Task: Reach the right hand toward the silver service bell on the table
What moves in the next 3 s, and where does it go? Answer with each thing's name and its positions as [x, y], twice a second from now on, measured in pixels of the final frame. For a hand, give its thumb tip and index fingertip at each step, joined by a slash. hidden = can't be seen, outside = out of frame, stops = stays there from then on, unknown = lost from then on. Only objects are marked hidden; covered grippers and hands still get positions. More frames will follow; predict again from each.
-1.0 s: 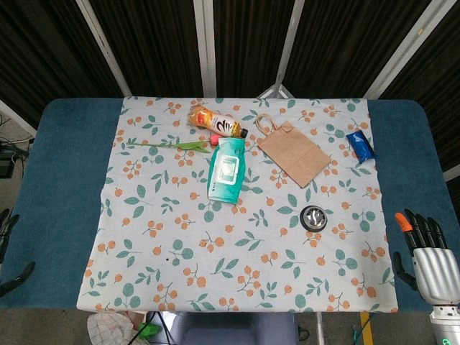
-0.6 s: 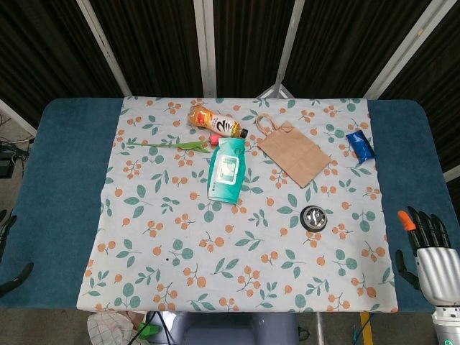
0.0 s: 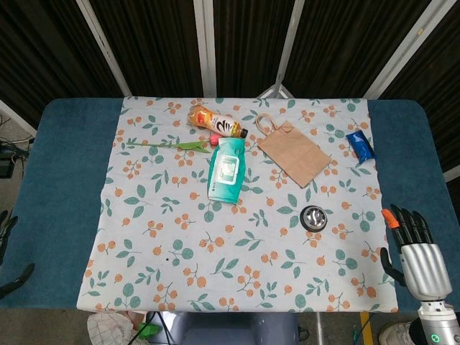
left robot hand: [34, 264]/[17, 216] [36, 263]/[20, 215] [34, 259]/[18, 212] [36, 259]/[21, 211] [41, 259]/[27, 212] [40, 259]/[26, 213] [38, 261]/[23, 213]
right robot hand: [383, 248]/[383, 210] [344, 229]/[331, 196] [311, 219]/[297, 188] [306, 215]/[293, 188] [301, 219]/[290, 194] [299, 219]/[286, 196] [326, 205]/[310, 174]

